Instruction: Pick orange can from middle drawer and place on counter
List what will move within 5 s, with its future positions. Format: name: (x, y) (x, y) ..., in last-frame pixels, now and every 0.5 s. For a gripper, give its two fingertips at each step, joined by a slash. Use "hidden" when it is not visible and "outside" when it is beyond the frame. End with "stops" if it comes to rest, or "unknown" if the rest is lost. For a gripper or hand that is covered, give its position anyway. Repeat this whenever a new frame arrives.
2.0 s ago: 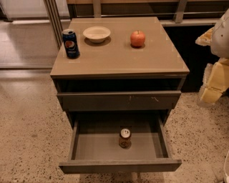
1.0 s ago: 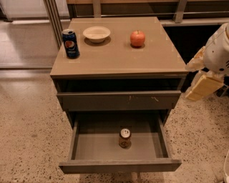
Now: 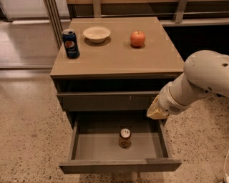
robot gripper: (147, 116)/(148, 112) (148, 119)/(148, 115) (152, 128)/(152, 125) (151, 133)/(152, 130) (151, 138)/(151, 134) (151, 139)/(152, 135) (149, 140)/(149, 136) (145, 142)/(146, 134) (141, 147)/(143, 129) (137, 153)/(140, 123) (132, 153)/(133, 123)

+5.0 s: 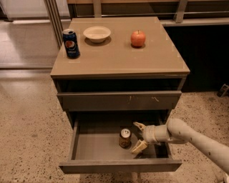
orange can: (125, 138) (125, 138) (125, 139) (124, 139) (123, 139) (124, 138) (125, 132) (127, 122) (128, 112) (130, 110) (131, 99)
robot gripper: (132, 153)/(133, 123) (126, 153)/(127, 123) (123, 151)/(123, 125) (121, 148)/(121, 128) (118, 145)/(119, 131) (120, 143)/(120, 129) (120, 137)/(120, 123) (120, 127)/(121, 112) (121, 118)/(122, 100) (122, 115)/(123, 97) (123, 103)/(125, 85)

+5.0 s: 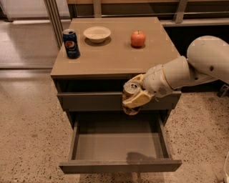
orange can: (131, 99) (136, 82) (138, 72) (139, 63) (140, 53) (141, 47) (141, 48) (141, 51) stops
robot gripper: (123, 103)/(125, 85) (127, 85)/(132, 66) (129, 75)/(134, 55) (130, 65)/(135, 47) (132, 54)/(137, 38) (132, 47)/(138, 33) (133, 48)/(139, 35) (133, 50)/(139, 37) stops

